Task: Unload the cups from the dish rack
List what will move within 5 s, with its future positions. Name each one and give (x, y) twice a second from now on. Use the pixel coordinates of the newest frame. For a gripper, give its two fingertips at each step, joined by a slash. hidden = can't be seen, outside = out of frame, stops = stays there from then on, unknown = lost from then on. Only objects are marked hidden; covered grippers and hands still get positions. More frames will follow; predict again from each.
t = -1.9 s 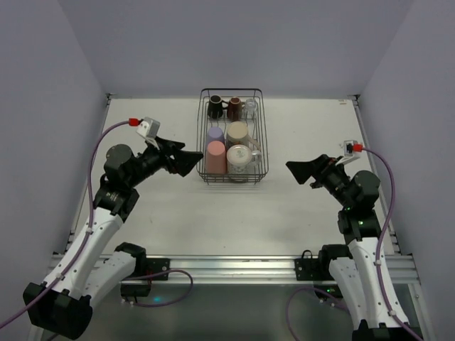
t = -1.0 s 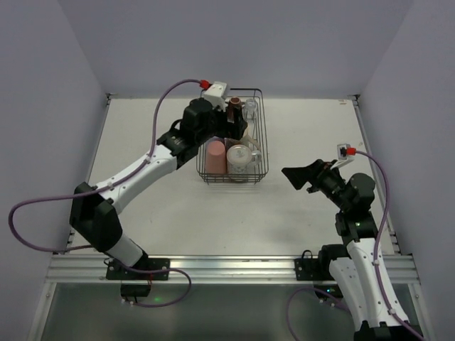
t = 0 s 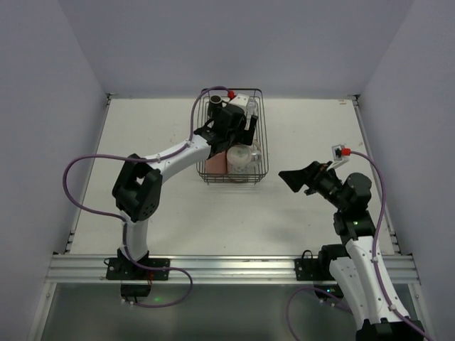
cream floral mug: (239, 136) (239, 136) (241, 133) (243, 122) (247, 115) (253, 116) (255, 122) (253, 124) (254, 133) (279, 124) (301, 118)
robot's left gripper: (228, 128)/(250, 134) (231, 129)/(250, 134) (230, 123)/(249, 128) (230, 107)/(250, 112) (231, 95)/(251, 100) (236, 97)/(253, 99) (237, 103)/(253, 101) (236, 114)/(247, 109) (230, 114)/(243, 111) (208, 104)/(226, 108) (183, 143)/(207, 152)
robot's right gripper: (280, 172)/(293, 171) (280, 171)/(292, 171) (276, 166)/(287, 167) (276, 152)/(285, 158) (284, 136)/(290, 143) (267, 149)/(272, 149) (258, 147)/(266, 141) (247, 141)/(250, 138) (256, 143)/(257, 141) (265, 135)/(266, 135) (302, 113)/(304, 114)

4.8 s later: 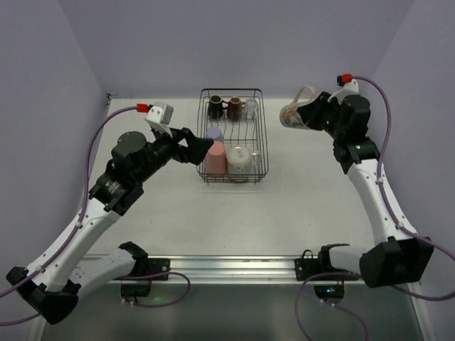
cream floral mug: (301, 114) (301, 127) (297, 130) stops
white patterned mug with orange interior: (241, 161) (241, 161) (241, 161) (241, 161) (241, 161) (241, 161) (241, 161) (241, 161) (242, 158) (243, 155) (244, 143)
robot's left gripper: (190, 132)/(212, 140) (180, 156)/(204, 165) (184, 158)/(207, 168) (217, 152)/(238, 165) (235, 139)/(251, 158) (239, 143)/(252, 162) (239, 144)/(251, 163) (232, 146)/(246, 164) (233, 149)/(247, 166) (235, 148)/(248, 163) (230, 135)/(246, 150)
robot's right gripper: (300, 109)/(301, 109) (300, 124)/(302, 124) (287, 124)/(289, 124) (279, 114)/(303, 114) (281, 139)/(302, 141) (280, 149)/(301, 150) (279, 150)/(299, 151) (277, 151)/(297, 152) (276, 153)/(295, 153) (271, 155)/(288, 154) (269, 150)/(281, 150)

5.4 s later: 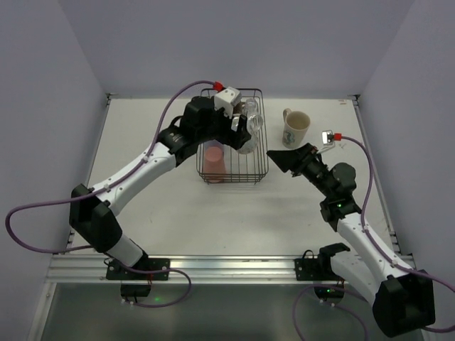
white patterned mug with orange interior: (246, 133) (253, 131) (262, 137) (266, 140) (267, 146) (276, 147) (303, 143) (335, 140) (332, 135) stops
robot's left gripper: (231, 124)/(250, 135) (238, 119)/(255, 126) (244, 132)/(258, 134) (249, 138)/(257, 139) (242, 140)/(255, 146) (223, 132)/(241, 143) (195, 150)/(218, 161) (190, 155)/(213, 168) (192, 157)/(215, 170) (196, 157)/(219, 167) (201, 154)/(225, 161)
robot's right gripper: (269, 151)/(276, 153) (263, 153)/(267, 153) (262, 153)/(264, 148) (265, 149)/(265, 149) (268, 156)/(267, 155) (267, 154)/(267, 153) (314, 140)/(316, 141) (329, 135)/(331, 136) (323, 130)/(325, 131) (322, 111)/(340, 117) (289, 137)/(305, 142)

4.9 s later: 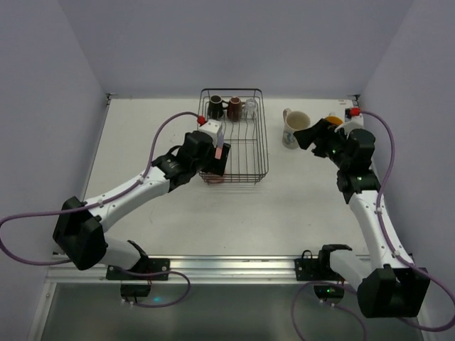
pink tumbler: (214, 164) (214, 164) (223, 161) (241, 154) (256, 146) (282, 124) (314, 153) (313, 151) (311, 154) stops
robot's left gripper: (200, 155)/(224, 163) (206, 152)/(229, 159) (214, 149)/(229, 153) (224, 141)/(237, 145) (228, 144)/(241, 150) (197, 142)/(220, 151) (187, 153)/(211, 165) (190, 160)/(213, 172) (190, 160)/(213, 172) (182, 157)/(207, 168) (172, 153)/(197, 161)
robot's right gripper: (297, 132)/(313, 137) (284, 141)/(298, 142) (273, 151)/(283, 151) (254, 159)/(259, 157) (253, 154)/(253, 154) (273, 131)/(274, 131) (306, 154)/(308, 154) (304, 156)/(305, 156) (299, 152)/(311, 153) (265, 131)/(281, 128) (207, 143)/(225, 135)

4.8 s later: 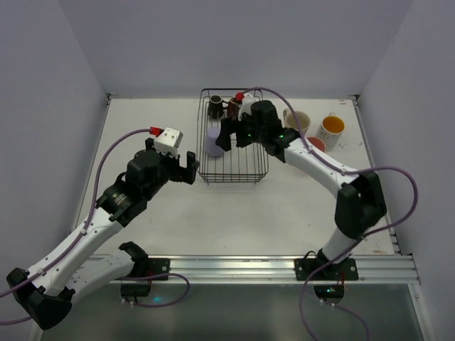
lavender tumbler: (215, 141) (215, 141) (215, 141) (218, 139) (244, 139) (240, 145) (228, 142) (197, 99) (143, 120) (133, 138) (135, 140)
robot's left gripper: (173, 154)/(198, 163) (171, 153)/(197, 161) (171, 152)/(197, 160) (177, 150)/(202, 157) (204, 150)/(221, 154) (221, 149)/(232, 152) (232, 148)/(232, 148) (209, 102)/(209, 102) (149, 117)/(150, 116) (142, 138)/(143, 138) (140, 143)/(151, 140)
robot's right gripper: (218, 141)/(237, 134) (202, 135)/(221, 128) (209, 138)/(223, 133) (216, 136)/(230, 132) (248, 134)/(257, 135) (246, 143)/(252, 142) (241, 144)/(243, 146) (243, 151)/(250, 152) (253, 160)/(269, 158) (253, 168)/(270, 165) (251, 169)/(269, 166)

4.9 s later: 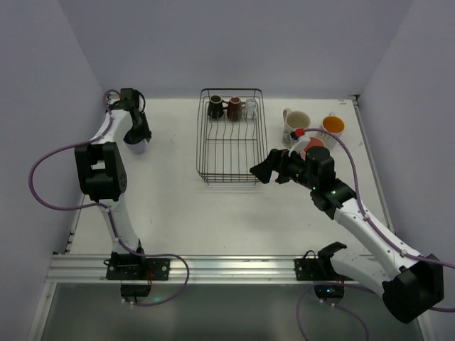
black wire dish rack: (232, 136) (232, 136) (232, 136) (232, 136) (232, 136) (232, 136) (233, 136) (233, 137) (231, 139) (233, 147) (235, 154)
small black mug: (216, 107) (216, 107) (216, 107) (216, 107) (216, 107) (216, 107) (217, 107) (216, 108) (216, 109) (219, 116) (221, 122)
small brown mug: (235, 109) (235, 109) (235, 109) (235, 109) (235, 109) (235, 109) hidden hidden (234, 111) (238, 119) (240, 125)
robot's left gripper: (143, 143)/(149, 141) (129, 131)/(150, 125) (144, 113)/(169, 108) (171, 152)/(191, 156) (179, 157)/(200, 166) (180, 158)/(201, 168) (179, 157)/(200, 167) (184, 173)/(203, 174) (199, 169)/(201, 169) (196, 177)/(197, 177) (194, 185)/(197, 185)
robot's right gripper: (251, 169)/(269, 166) (249, 167)/(267, 164) (245, 147)/(260, 145) (232, 109)/(241, 109) (227, 101)/(243, 100) (230, 97)/(244, 96) (231, 110)/(243, 109) (229, 118)/(244, 116) (234, 127)/(235, 127) (238, 138)/(239, 138) (229, 132)/(247, 130)

